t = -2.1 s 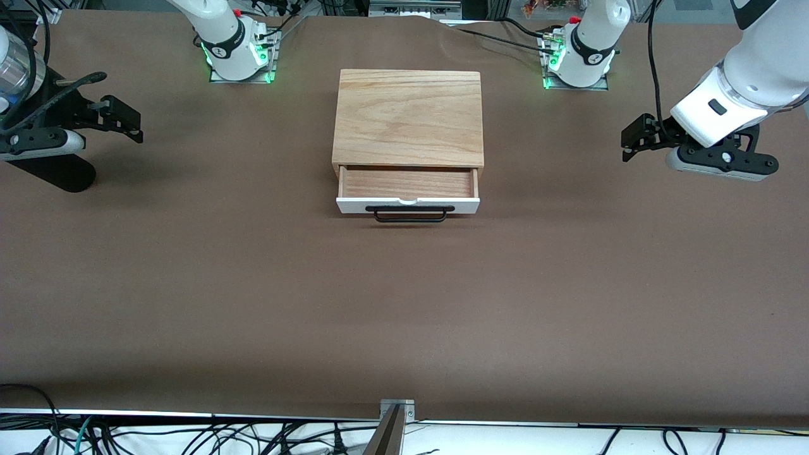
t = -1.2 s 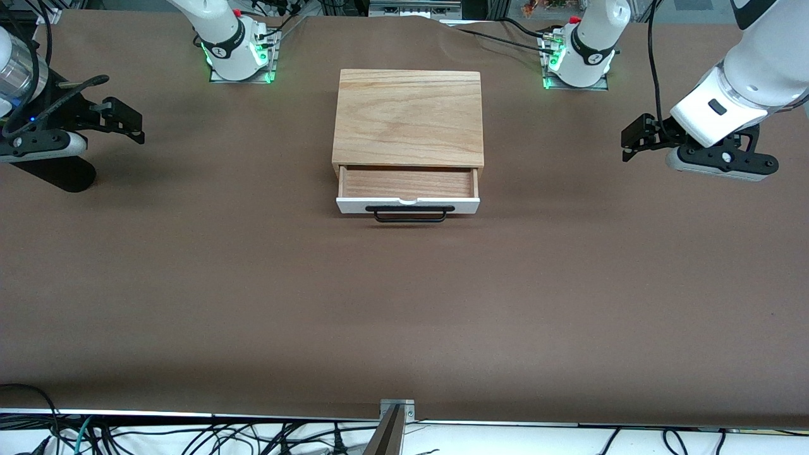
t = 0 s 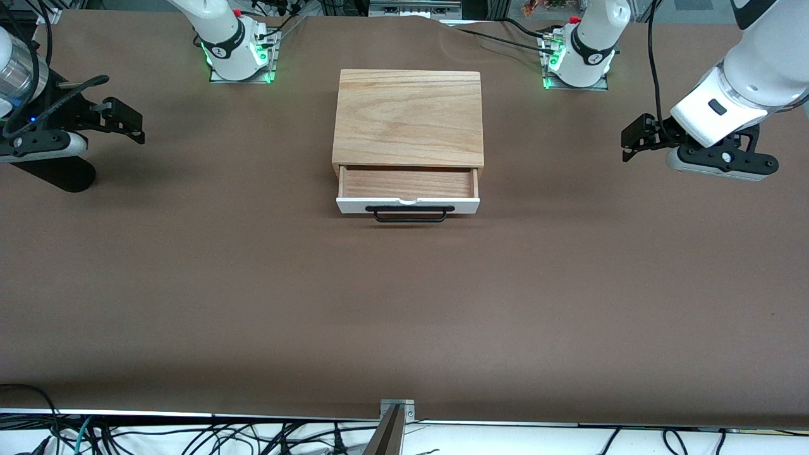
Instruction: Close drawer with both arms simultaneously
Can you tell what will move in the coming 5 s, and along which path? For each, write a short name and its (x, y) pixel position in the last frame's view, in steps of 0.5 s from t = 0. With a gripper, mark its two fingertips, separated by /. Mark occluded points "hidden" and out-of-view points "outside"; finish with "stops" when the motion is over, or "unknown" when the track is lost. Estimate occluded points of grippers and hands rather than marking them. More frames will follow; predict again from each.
robot's left gripper: (625, 157)/(675, 165) (625, 157)/(675, 165) (617, 156)/(667, 165) (603, 165)/(652, 176) (567, 175)/(611, 189) (519, 200)/(557, 215) (466, 224)/(501, 238) (457, 227)/(489, 244) (451, 225)/(479, 246) (442, 221)/(469, 242) (439, 217)/(466, 239)
robot's right gripper: (89, 145)/(140, 140) (89, 145)/(140, 140) (94, 145)/(145, 140) (104, 147)/(153, 140) (133, 164)/(177, 157) (201, 181)/(240, 170) (271, 212)/(303, 201) (337, 235)/(364, 228) (352, 232)/(378, 226) (350, 219)/(375, 211) (345, 216)/(370, 208)

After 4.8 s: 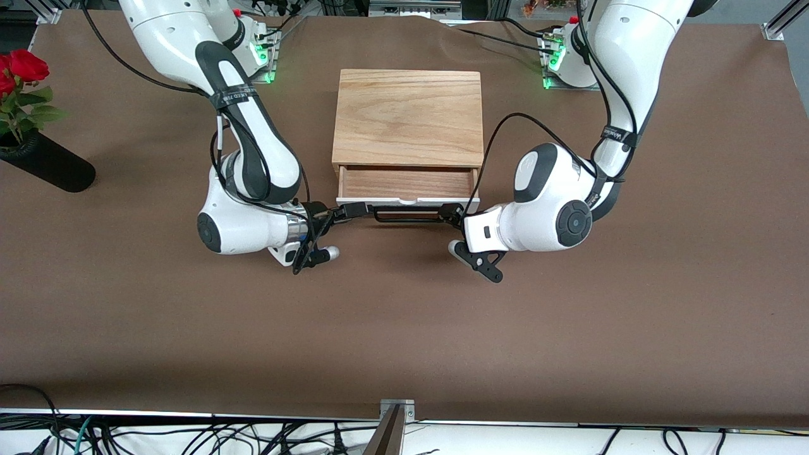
white-fronted wooden drawer: (408, 162) (408, 158) (407, 154) (407, 148) (407, 141) (407, 136) (407, 130) stops
robot's left gripper: (439, 219)/(466, 240) (441, 214)/(467, 234) (443, 205)/(470, 225) (445, 198)/(472, 216) (447, 189)/(473, 206) (448, 186)/(474, 201) (449, 180)/(475, 196) (451, 175)/(477, 191) (462, 187)/(489, 202) (497, 208)/(527, 224) (533, 212)/(567, 225)
robot's right gripper: (345, 218)/(370, 210) (345, 214)/(369, 206) (344, 210)/(369, 202) (344, 202)/(368, 195) (344, 195)/(368, 188) (343, 191)/(367, 185) (341, 182)/(365, 176) (339, 180)/(363, 173) (314, 198)/(339, 189) (247, 232)/(276, 220) (163, 215)/(204, 198)

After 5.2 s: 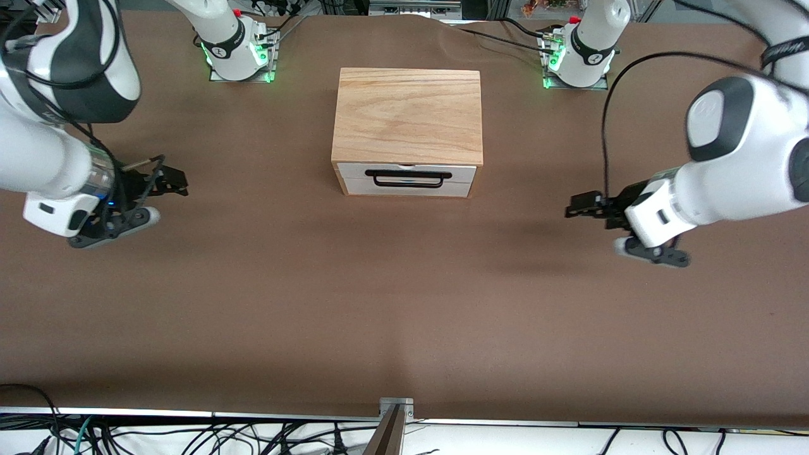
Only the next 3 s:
robot's left gripper: (565, 212)/(602, 223) (599, 171)/(649, 182) (622, 163)/(673, 170) stops
robot's right gripper: (141, 208)/(184, 192) (92, 193)/(141, 179) (76, 160)/(127, 145) (85, 148)/(133, 133) (78, 159)/(129, 145) (70, 160)/(122, 146) (71, 160)/(123, 146)

